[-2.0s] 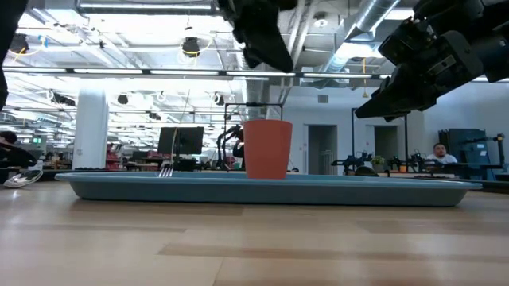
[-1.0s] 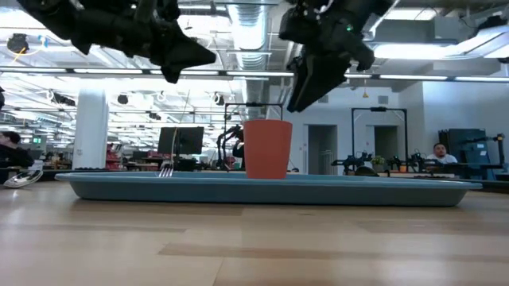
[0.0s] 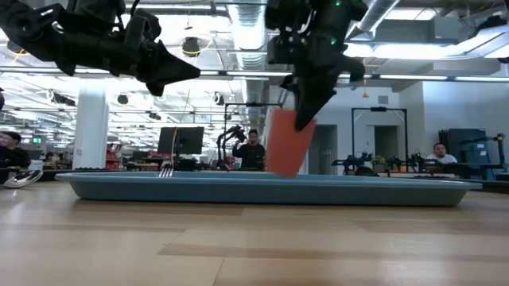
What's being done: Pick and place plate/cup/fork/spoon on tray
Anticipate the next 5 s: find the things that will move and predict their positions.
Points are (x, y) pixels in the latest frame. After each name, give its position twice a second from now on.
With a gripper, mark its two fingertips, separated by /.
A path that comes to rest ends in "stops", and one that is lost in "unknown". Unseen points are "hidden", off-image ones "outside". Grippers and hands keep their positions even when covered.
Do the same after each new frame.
orange cup: (289, 143) (333, 156) (339, 157) stops
robot's left gripper: (201, 73)/(201, 73) (201, 75)/(201, 75) (201, 76)/(201, 76) (200, 78)/(200, 78) (200, 79)/(200, 79) (199, 82)/(199, 82) (198, 85)/(198, 85) (198, 86)/(198, 86) (196, 94)/(196, 94) (188, 100)/(188, 100) (134, 105)/(134, 105)
robot's right gripper: (303, 129)/(302, 129) (340, 146)/(340, 147) (346, 147)/(346, 147) (346, 142)/(346, 142) (344, 143)/(344, 143) (344, 142)/(343, 143) (344, 142)/(343, 144) (336, 124)/(335, 126) (299, 115)/(299, 115) (277, 36)/(277, 36) (288, 9)/(288, 9)

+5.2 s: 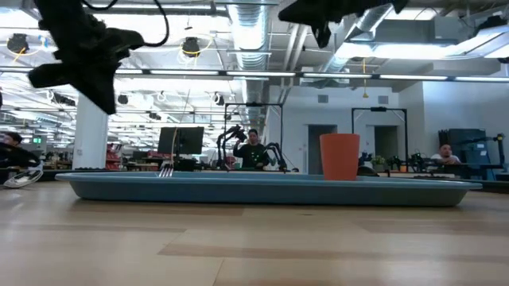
metal spoon with red handle: (18, 181) (18, 181) (18, 181) (20, 181) (31, 180) (51, 160) (115, 123) (181, 141) (177, 165) (174, 170) (171, 170)
robot's left gripper: (114, 113)/(114, 113) (39, 149)/(40, 149) outside/(13, 178) outside (5, 192)/(6, 192) (35, 168)/(35, 168) (121, 120)/(121, 120) (191, 146)/(191, 146) (169, 173)/(169, 173) (172, 175)/(172, 175) (162, 178)/(162, 178)
robot's right gripper: (281, 17)/(281, 17) (282, 26)/(282, 26) (282, 27)/(282, 28) (282, 27)/(282, 28) (283, 30)/(283, 30) (283, 31)/(283, 32) (302, 44)/(303, 44) (325, 36)/(325, 36) stops

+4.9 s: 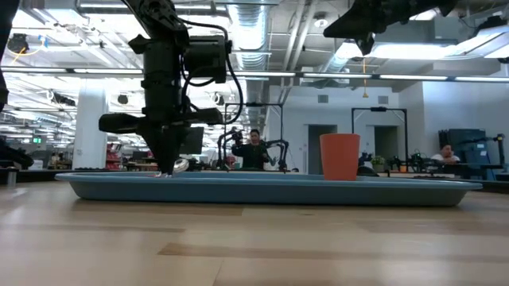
robot's left gripper: (168, 175)/(168, 175) (166, 182)/(166, 182) (167, 182)/(167, 182) (166, 182)/(167, 182) (166, 183)/(167, 183) (166, 183)/(168, 183) (165, 182)/(171, 181) (171, 133)/(174, 133) (149, 83)/(149, 83) (78, 140)/(78, 140) (62, 164)/(62, 164)
robot's right gripper: (326, 32)/(325, 33) (324, 32)/(324, 33) (324, 32)/(324, 33) (324, 32)/(324, 33) (324, 32)/(324, 33) (324, 32)/(324, 33) (324, 32)/(324, 33) (324, 32)/(324, 33) (336, 39)/(336, 39) (342, 42)/(342, 42) (342, 43)/(342, 43)

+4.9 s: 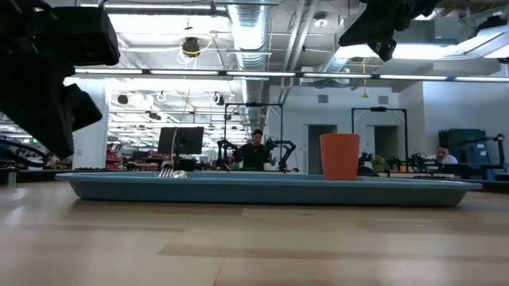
pink plate: hidden hidden hidden hidden hidden hidden hidden hidden hidden (400, 43) (303, 111)
robot's left gripper: (66, 155)/(66, 155) (78, 198)/(78, 198) (78, 197)/(78, 197) (52, 131)/(52, 131) (125, 57)/(125, 57) (175, 71)/(175, 71) (179, 84)/(179, 84) (178, 87)/(178, 87) (180, 89)/(180, 89) (181, 85)/(181, 85) (175, 76)/(175, 76)
robot's right gripper: (342, 43)/(342, 43) (342, 43)/(342, 43) (342, 43)/(342, 43) (354, 45)/(353, 45) outside outside outside outside outside (491, 84)/(492, 86) (376, 140)/(377, 141)

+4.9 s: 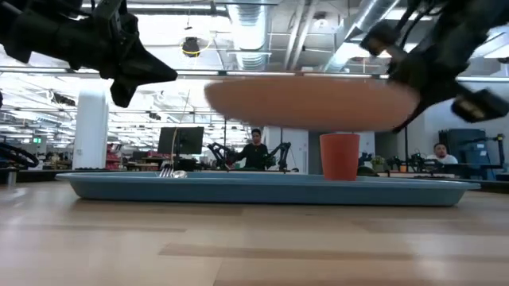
pink plate: (313, 102) (264, 144) (269, 162) (272, 163) (269, 173) (269, 177) stops
robot's left gripper: (178, 76)/(178, 76) (168, 68)/(168, 68) (166, 71)/(166, 71) (166, 71)/(166, 71) (166, 71)/(166, 71) (166, 71)/(166, 71) (163, 70)/(163, 70) (135, 120)/(135, 120) (113, 165)/(113, 165) (107, 186)/(107, 186) (109, 185)/(109, 185)
robot's right gripper: (389, 128)/(390, 129) (340, 156)/(341, 156) (343, 171)/(344, 172) (348, 173)/(349, 174) (341, 182)/(346, 185) (335, 180)/(353, 187) (347, 156)/(372, 166) (437, 152)/(438, 152) (445, 174)/(446, 174) (440, 192)/(441, 192) (446, 193)/(447, 194)

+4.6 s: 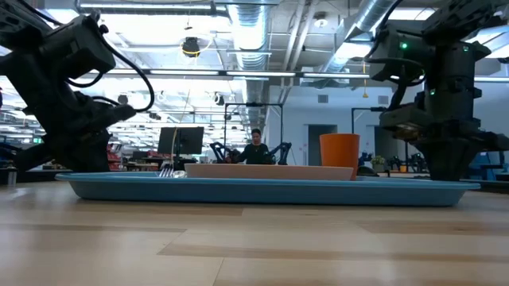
robot's left gripper: (108, 186)/(108, 186) (108, 185)/(108, 185) (93, 184)/(93, 184) (132, 106)/(132, 106) (158, 92)/(158, 92) (155, 81)/(155, 81) (137, 81)/(137, 81) (142, 76)/(142, 76) stops
robot's right gripper: (440, 193)/(442, 193) (449, 194)/(450, 194) (467, 179)/(468, 179) (393, 113)/(392, 114) (338, 94)/(338, 94) (372, 80)/(372, 80) (399, 79)/(399, 80) (396, 78)/(396, 78) (396, 82)/(395, 84) stops

